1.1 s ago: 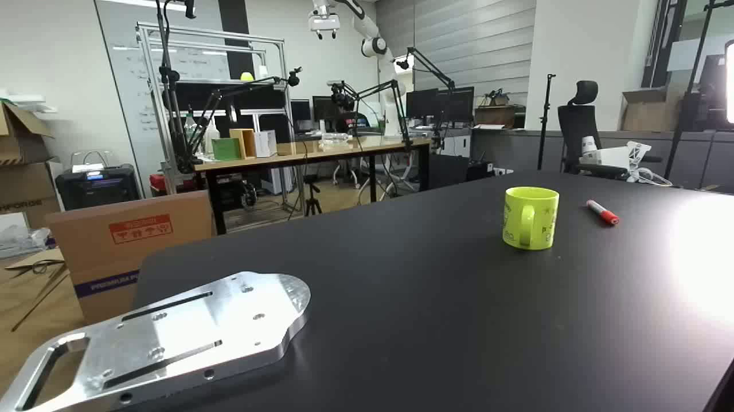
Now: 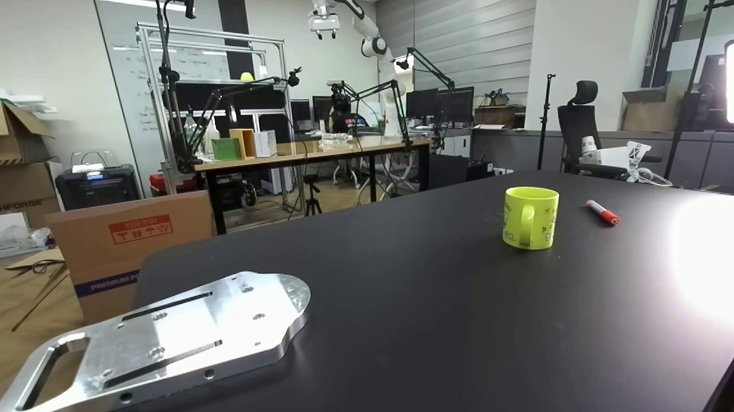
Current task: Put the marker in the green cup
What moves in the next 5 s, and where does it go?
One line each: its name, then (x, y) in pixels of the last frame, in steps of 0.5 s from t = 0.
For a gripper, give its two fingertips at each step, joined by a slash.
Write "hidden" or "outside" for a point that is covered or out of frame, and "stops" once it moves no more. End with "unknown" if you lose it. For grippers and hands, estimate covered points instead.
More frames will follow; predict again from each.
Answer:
marker with red cap: (602, 212) (602, 212) (602, 212) (602, 212) (602, 212) (605, 212) (606, 204) (580, 172) (554, 140) (547, 87) (547, 99)
right gripper: outside (627, 33)/(679, 31) (579, 109)/(629, 109) (573, 162)/(624, 160) (586, 193)/(635, 191) (598, 208)/(640, 207) (599, 204)/(624, 205) (575, 168)/(595, 169) (550, 132)/(566, 134) (546, 73)/(563, 77) (546, 84)/(563, 88)

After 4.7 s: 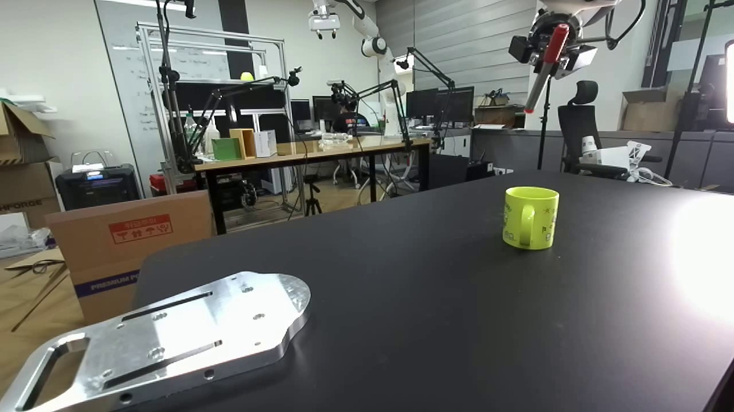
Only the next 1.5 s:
marker with red cap: (546, 69) (548, 115) (549, 160) (550, 191)
right gripper: (546, 53)/(563, 57) (546, 100)/(564, 104) (546, 147)/(564, 150) (546, 179)/(564, 181)

